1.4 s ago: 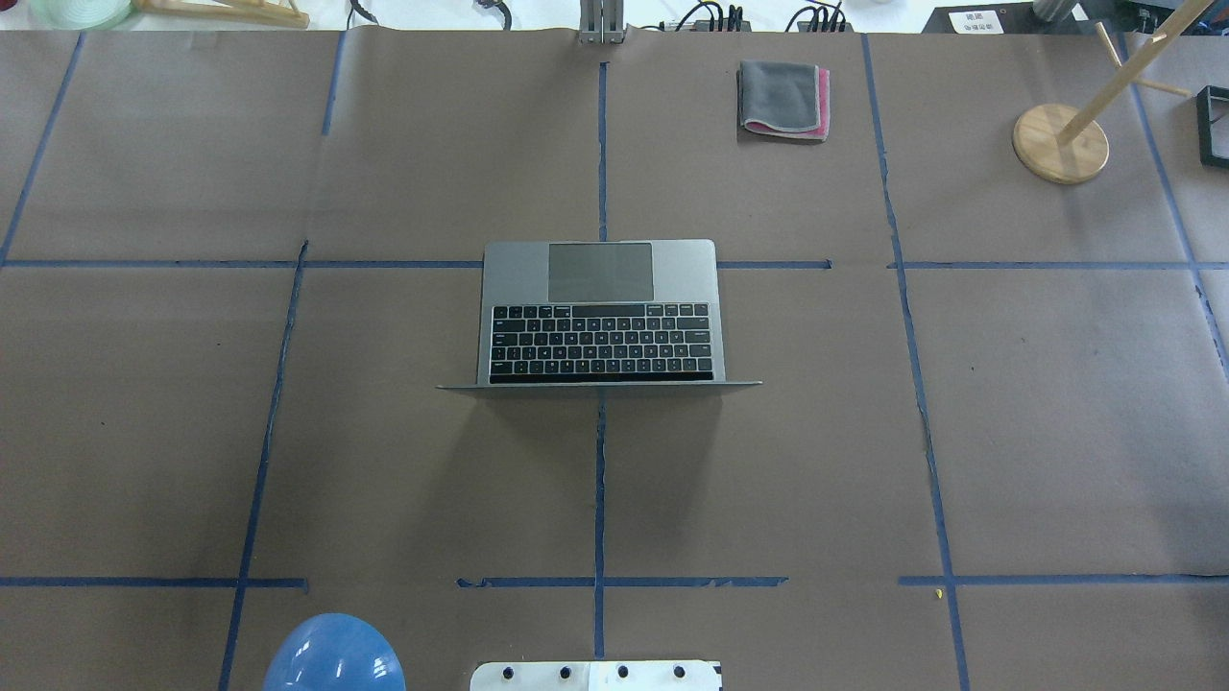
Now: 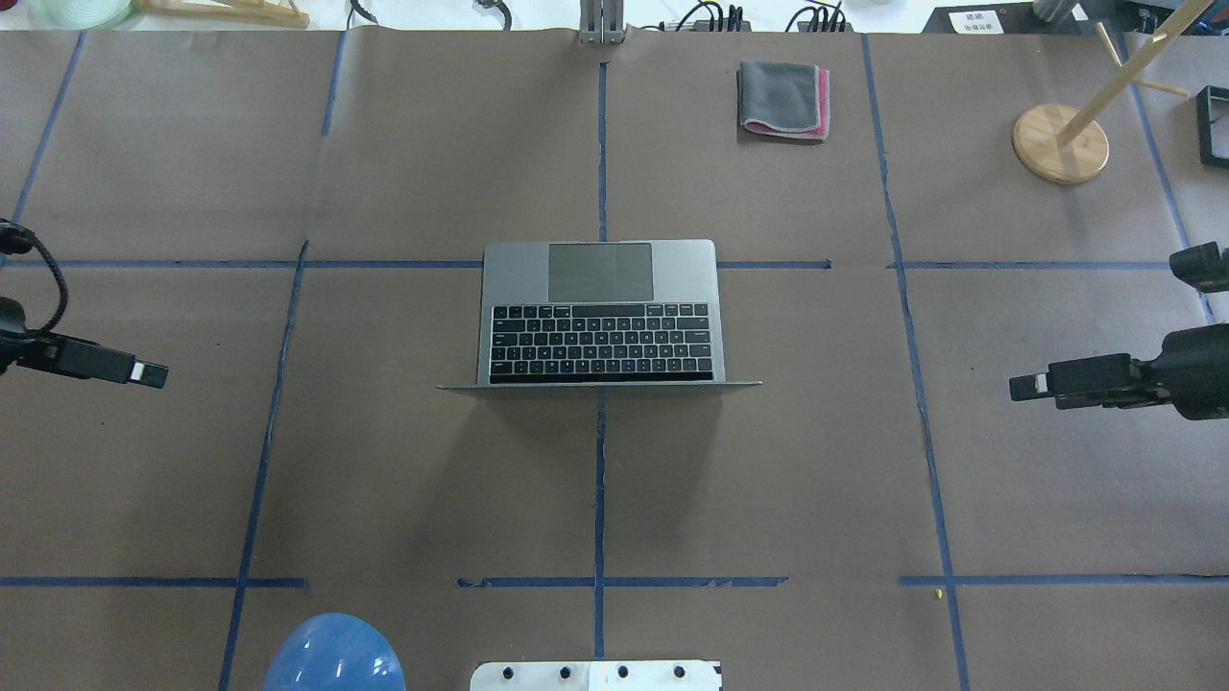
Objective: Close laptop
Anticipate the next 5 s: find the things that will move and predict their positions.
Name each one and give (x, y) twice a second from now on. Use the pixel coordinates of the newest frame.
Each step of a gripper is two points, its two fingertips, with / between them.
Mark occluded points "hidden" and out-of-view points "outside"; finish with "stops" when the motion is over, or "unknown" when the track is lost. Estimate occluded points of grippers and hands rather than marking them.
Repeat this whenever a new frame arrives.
robot's left gripper: (119, 367)/(166, 377) (268, 418)/(317, 425) (371, 460)/(421, 465) (437, 447)/(448, 447) (454, 436)/(455, 436) (463, 423)/(464, 423) (463, 401)/(463, 401) (462, 398)/(463, 398) (460, 399)/(461, 399) (459, 395)/(459, 395) (468, 374)/(469, 374)
robot's right gripper: (1005, 390)/(1046, 398) (932, 432)/(971, 440) (847, 472)/(884, 479) (793, 485)/(798, 486) (737, 467)/(737, 467) (727, 461)/(727, 461) (716, 428)/(716, 428) (720, 400)/(720, 400) (727, 382)/(727, 382) (728, 366)/(728, 366) (730, 343)/(730, 343)

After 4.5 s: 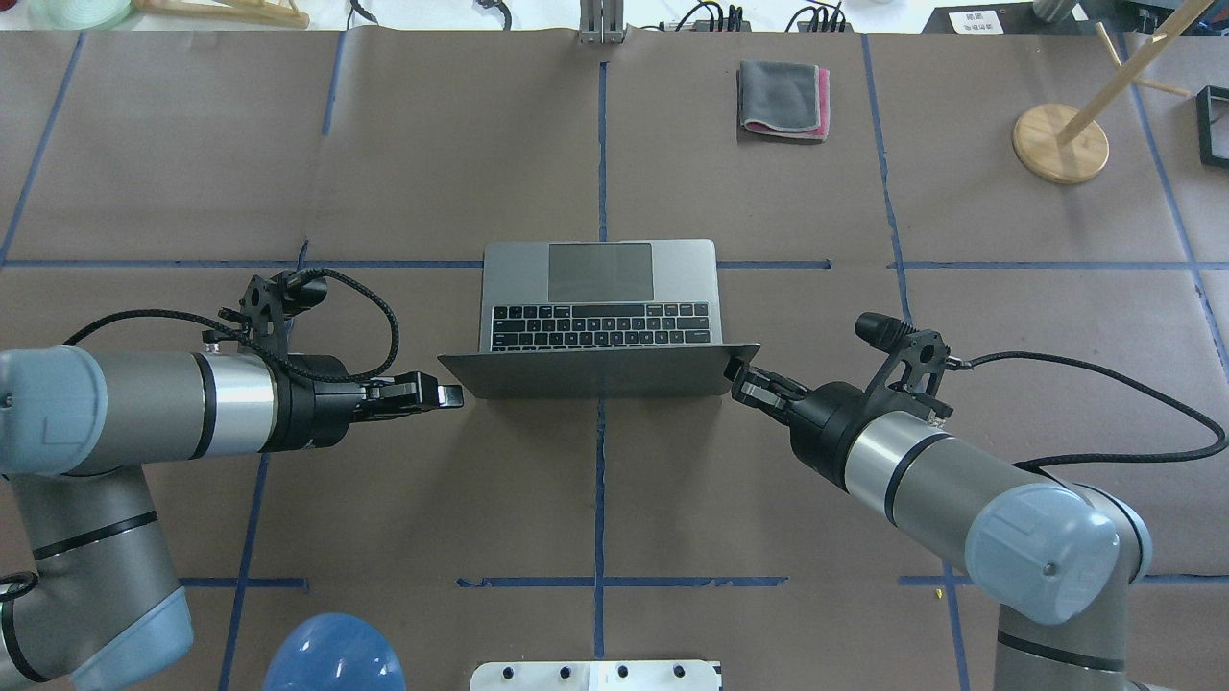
robot's left gripper: (459, 395)/(459, 395) (468, 375)/(469, 374) (483, 347)/(483, 347) (488, 315)/(488, 315) (503, 300)/(503, 300) (509, 294)/(509, 294) (507, 293)/(512, 291) (447, 294)/(502, 276) (346, 312)/(420, 303) (142, 330)/(226, 342) outside
robot's right gripper: (728, 367)/(728, 367) (730, 343)/(730, 343) (716, 323)/(716, 323) (719, 304)/(719, 304) (711, 295)/(711, 295) (705, 294)/(705, 294) (705, 298)/(708, 299) (701, 293)/(756, 311) (761, 307)/(835, 313) (944, 301)/(1022, 289) (1193, 310)/outside

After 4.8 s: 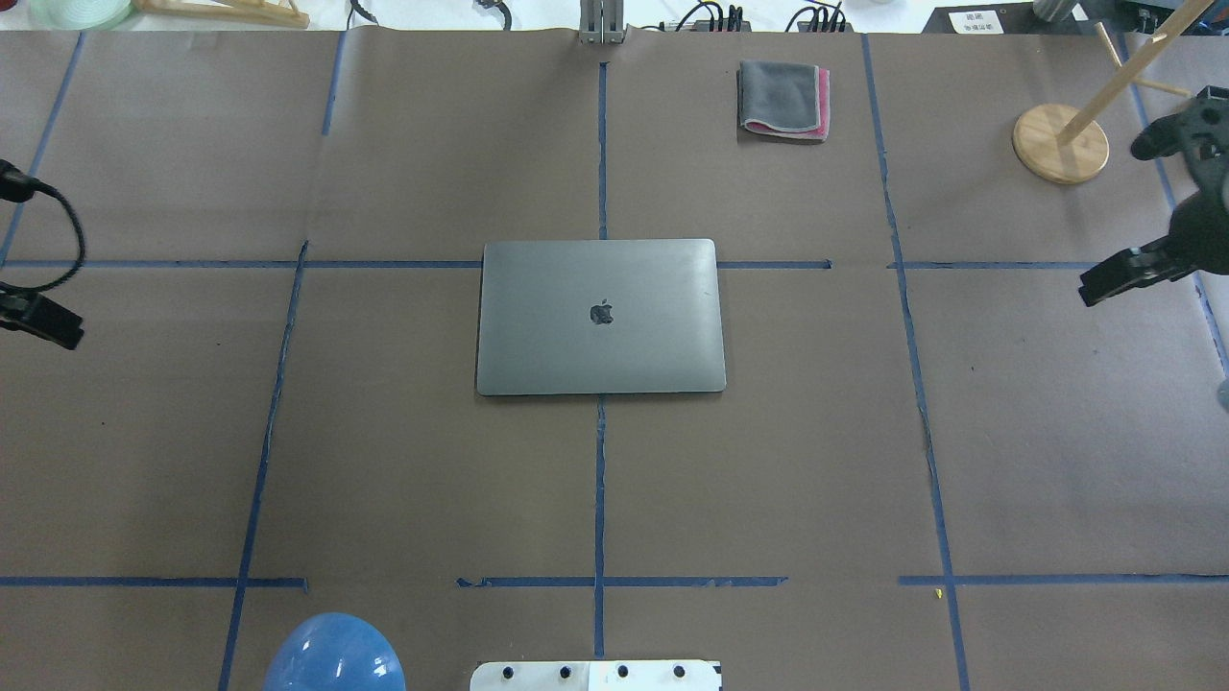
robot's left gripper: outside/(70, 339) outside outside stops
robot's right gripper: (1085, 300)/(1161, 276) outside outside outside outside outside stops

